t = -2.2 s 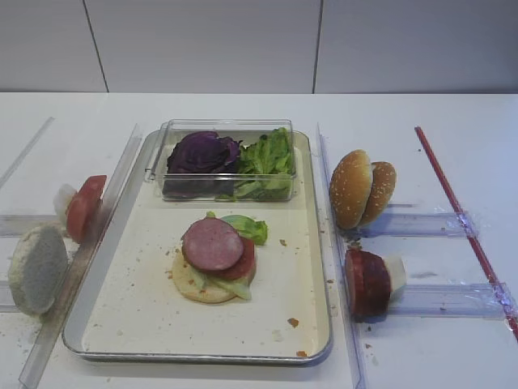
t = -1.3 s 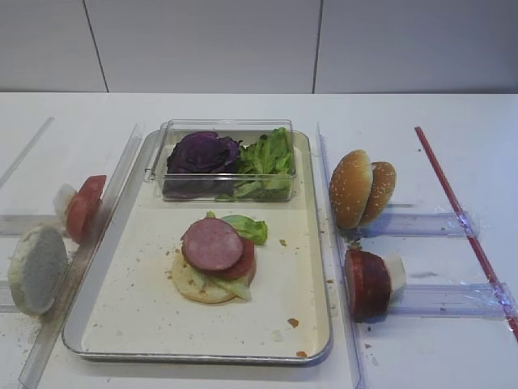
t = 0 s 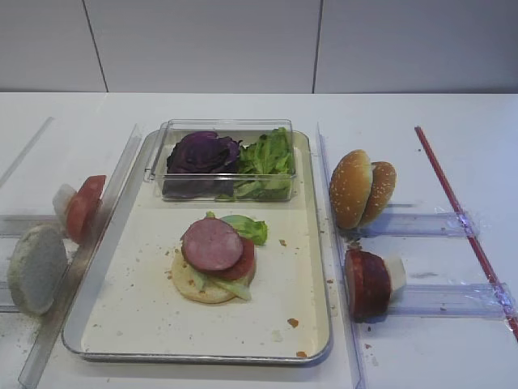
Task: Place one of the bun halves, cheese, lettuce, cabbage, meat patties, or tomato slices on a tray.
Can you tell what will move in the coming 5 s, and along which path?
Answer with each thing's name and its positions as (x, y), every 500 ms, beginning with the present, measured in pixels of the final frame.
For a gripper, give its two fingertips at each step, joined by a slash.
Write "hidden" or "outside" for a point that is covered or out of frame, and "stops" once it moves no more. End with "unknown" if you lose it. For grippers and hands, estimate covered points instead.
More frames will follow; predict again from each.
purple cabbage leaf: (201, 154) (201, 154) (201, 154) (201, 154) (201, 154) (200, 155) (200, 155) (200, 154) (200, 147) (201, 140) (200, 144)
robot's left gripper: outside outside/(6, 99) (68, 83)/(106, 85) (170, 121)/(201, 124) (188, 140)/(217, 143) (192, 159)/(219, 162) (200, 159)/(211, 161) (203, 160)/(205, 160) (202, 156)/(204, 156) (200, 130)/(202, 130) (204, 118)/(206, 118)

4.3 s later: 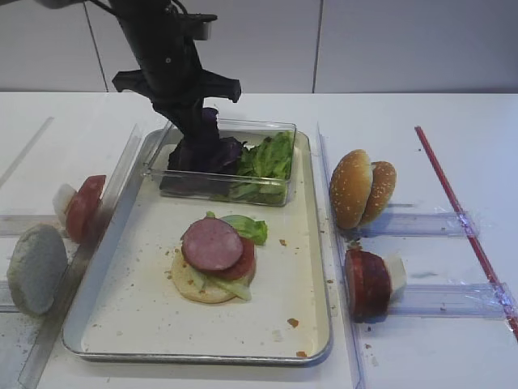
purple cabbage leaf: (201, 138) (200, 142) (200, 147) (205, 168) (208, 192) (205, 202) (208, 225) (211, 229) (214, 232) (217, 241) (222, 249)
robot's left gripper: (201, 137)/(202, 137) (198, 116)/(200, 117) (205, 135)/(207, 135) (199, 174)/(201, 175) (204, 194)/(206, 195) (203, 199)/(205, 200) (208, 223)/(209, 223) (215, 227)/(217, 228) (207, 224)/(218, 228) (195, 218)/(225, 230) (197, 220)/(229, 231)

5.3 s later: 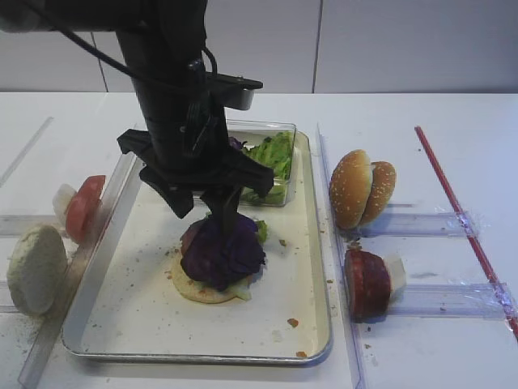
robot's left gripper: (197, 220)/(229, 231) (187, 210)/(220, 221) (157, 181)/(190, 189) (86, 152)/(123, 156) outside/(23, 158) outside outside outside stops

